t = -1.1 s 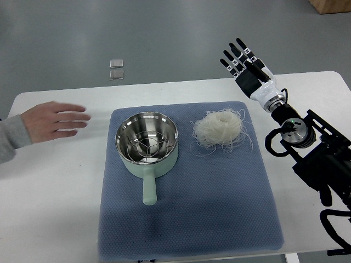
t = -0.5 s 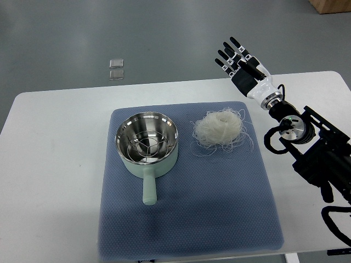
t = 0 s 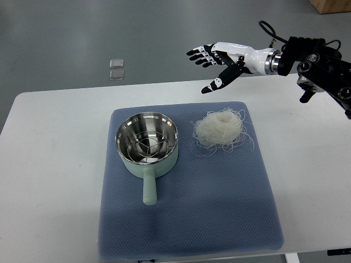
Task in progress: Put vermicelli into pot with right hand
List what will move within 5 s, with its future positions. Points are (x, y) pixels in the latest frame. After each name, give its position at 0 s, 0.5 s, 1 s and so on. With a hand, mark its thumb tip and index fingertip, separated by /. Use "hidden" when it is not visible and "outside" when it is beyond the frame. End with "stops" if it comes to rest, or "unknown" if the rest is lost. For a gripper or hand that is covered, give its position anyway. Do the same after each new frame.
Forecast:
white vermicelli bundle: (220, 129) (220, 129) (220, 130) (222, 125) (223, 80) (204, 61) (172, 76) (140, 92) (142, 107) (156, 117) (156, 119)
right robot hand: (202, 91)/(188, 54) (222, 117)/(200, 90) (231, 137)/(205, 115) (226, 132)/(208, 112) (227, 84)/(209, 62) (208, 65)/(187, 41) (175, 80)/(153, 57) (143, 96)/(119, 73) (146, 112)/(122, 90) (159, 122)/(140, 102) (159, 123)/(142, 103)

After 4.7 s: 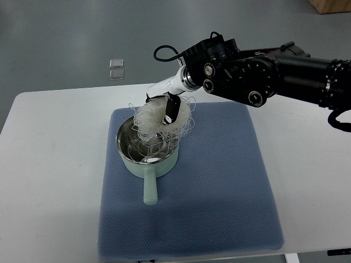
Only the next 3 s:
white vermicelli bundle: (162, 119) (153, 119) (145, 122) (145, 133) (142, 137) (139, 136) (139, 136)
right robot hand: (165, 123)/(148, 104) (155, 123)/(138, 102) (149, 126)/(130, 104) (153, 138)/(131, 118) (146, 139)/(124, 123) (156, 112)/(137, 96) (210, 59)/(195, 38)

